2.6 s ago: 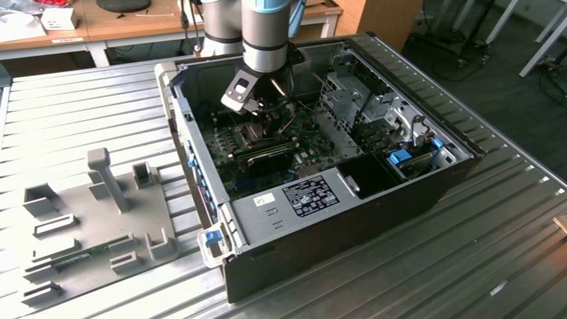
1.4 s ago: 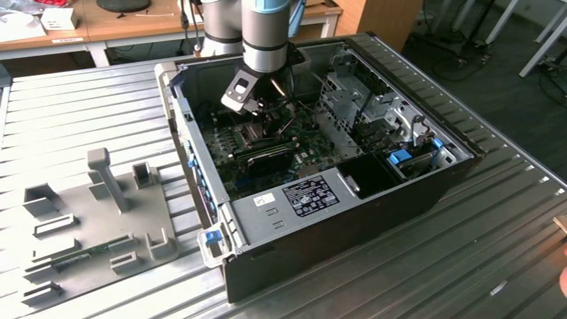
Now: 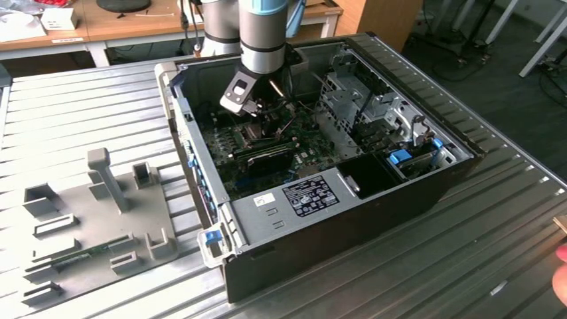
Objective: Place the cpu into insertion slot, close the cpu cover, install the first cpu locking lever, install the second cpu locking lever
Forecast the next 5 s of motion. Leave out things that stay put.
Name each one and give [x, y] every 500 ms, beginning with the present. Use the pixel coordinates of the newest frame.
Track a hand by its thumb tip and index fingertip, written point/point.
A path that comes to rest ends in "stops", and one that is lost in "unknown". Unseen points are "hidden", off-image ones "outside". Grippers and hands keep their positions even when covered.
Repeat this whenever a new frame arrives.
human hand: [560, 253]/[566, 245] [562, 253]/[566, 245] [560, 250]/[566, 242] [556, 250]/[566, 240] [555, 252]/[566, 241] [556, 251]/[566, 241] [558, 250]/[566, 240] [558, 248]/[566, 239] [558, 246]/[566, 237] [557, 243]/[566, 235] [557, 241]/[566, 233]

